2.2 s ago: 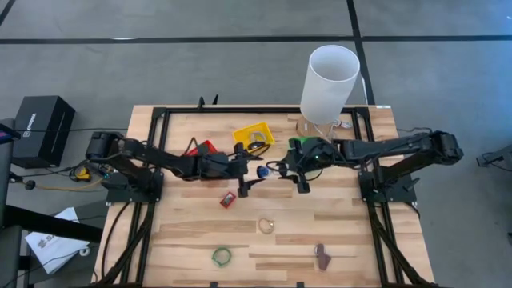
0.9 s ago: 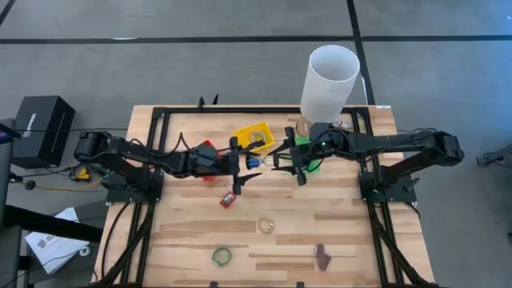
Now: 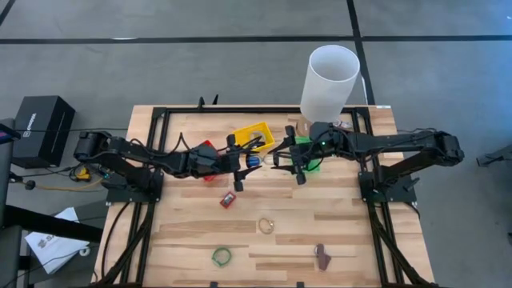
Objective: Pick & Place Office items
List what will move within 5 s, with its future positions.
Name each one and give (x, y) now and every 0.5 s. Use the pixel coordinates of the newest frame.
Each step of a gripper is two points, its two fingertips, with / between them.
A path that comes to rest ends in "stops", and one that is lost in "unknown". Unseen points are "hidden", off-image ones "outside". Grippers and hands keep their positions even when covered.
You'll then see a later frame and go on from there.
blue bottle with dark cap: (257, 161) (257, 161) (257, 161) (254, 161) (246, 165) (235, 165) (214, 169) (207, 169) stops
robot's left gripper: (259, 154)/(261, 165) (259, 154)/(261, 165) (259, 154)/(261, 165) (254, 155)/(256, 166) (240, 159)/(242, 169) (230, 157)/(232, 168) (205, 162)/(207, 172) (200, 164)/(203, 173) (199, 158)/(203, 168) (198, 156)/(204, 169) (204, 150)/(210, 163)
robot's right gripper: (271, 167)/(268, 154) (271, 167)/(268, 152) (272, 167)/(269, 152) (282, 171)/(281, 157) (286, 180)/(285, 166) (287, 185)/(285, 171) (286, 185)/(285, 170) (286, 185)/(284, 170) (286, 185)/(284, 170) (285, 184)/(284, 170) (281, 180)/(280, 166)

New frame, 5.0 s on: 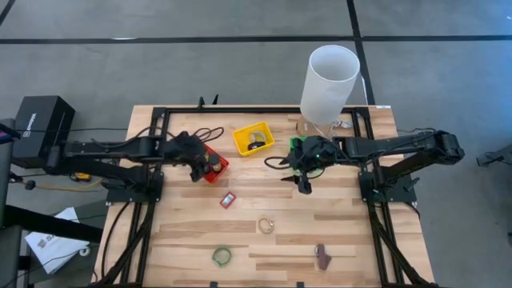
robot's left gripper: (204, 150)/(210, 163) (217, 159)/(220, 173) (218, 161)/(221, 174) (216, 165)/(219, 177) (227, 159)/(229, 171) (227, 158)/(229, 170) (227, 157)/(229, 169) (228, 161)/(231, 171) (231, 169)/(233, 180) (231, 173)/(232, 184) (230, 174)/(231, 185)
robot's right gripper: (281, 180)/(280, 166) (272, 198)/(270, 184) (262, 223)/(259, 209) (264, 224)/(262, 212) (262, 209)/(262, 209) (255, 162)/(255, 162) (242, 131)/(242, 130) (241, 135)/(241, 134) (243, 136)/(243, 134) (241, 142)/(243, 135) (249, 160)/(250, 153)

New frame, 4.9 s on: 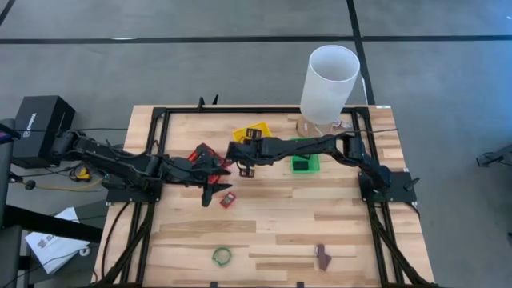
robot's left gripper: (231, 174)/(232, 185) (231, 170)/(231, 183) (234, 173)/(232, 187) (234, 173)/(232, 187) (239, 179)/(236, 192) (247, 191)/(247, 203) (238, 186)/(242, 197) (223, 193)/(228, 201) (219, 192)/(225, 202) (220, 194)/(226, 204) (221, 196)/(227, 206)
robot's right gripper: (243, 155)/(245, 148) (269, 168)/(270, 161) (287, 152)/(289, 144) (309, 165)/(312, 158) (297, 189)/(297, 180) (296, 185)/(295, 177) (285, 155)/(286, 146) (263, 149)/(264, 141) (251, 156)/(251, 144) (252, 160)/(252, 149) (252, 162)/(252, 151)

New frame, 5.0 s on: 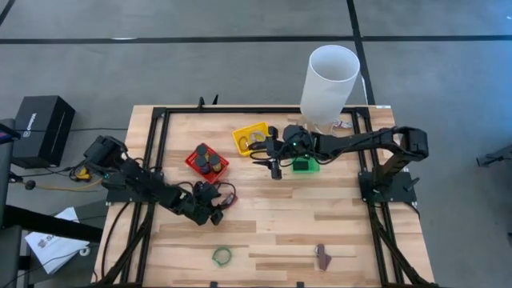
red rectangular stamp: (229, 200) (229, 200) (229, 200) (229, 200) (232, 199) (245, 195) (247, 189) stops
robot's left gripper: (221, 196)/(227, 206) (224, 192)/(229, 203) (225, 198)/(231, 208) (225, 198)/(229, 206) (229, 198)/(232, 205) (242, 193)/(243, 202) (246, 186)/(247, 195) stops
robot's right gripper: (252, 162)/(252, 151) (252, 162)/(252, 150) (254, 163)/(253, 152) (254, 163)/(253, 152) (269, 193)/(265, 182) (262, 200)/(259, 188) (257, 198)/(254, 186) (263, 198)/(261, 186) (254, 195)/(252, 183) (248, 196)/(246, 185) (248, 194)/(247, 186)

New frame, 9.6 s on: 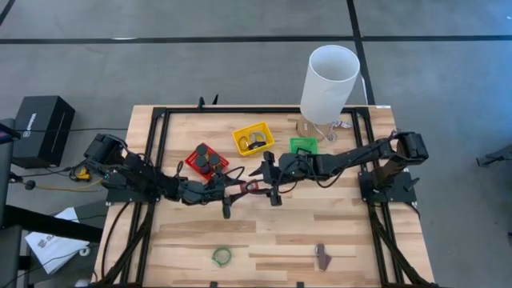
red rectangular stamp: (250, 186) (250, 186) (250, 185) (250, 184) (250, 184) (250, 185) (254, 182) (260, 179) hidden hidden (302, 148)
robot's right gripper: (251, 191)/(249, 176) (250, 190)/(249, 178) (250, 189)/(249, 179) (250, 190)/(249, 179) (250, 189)/(249, 179) (250, 189)/(249, 179) (251, 188)/(250, 179) (267, 171)/(268, 162) (302, 147)/(307, 139) (310, 141)/(312, 138) (303, 151)/(304, 148)

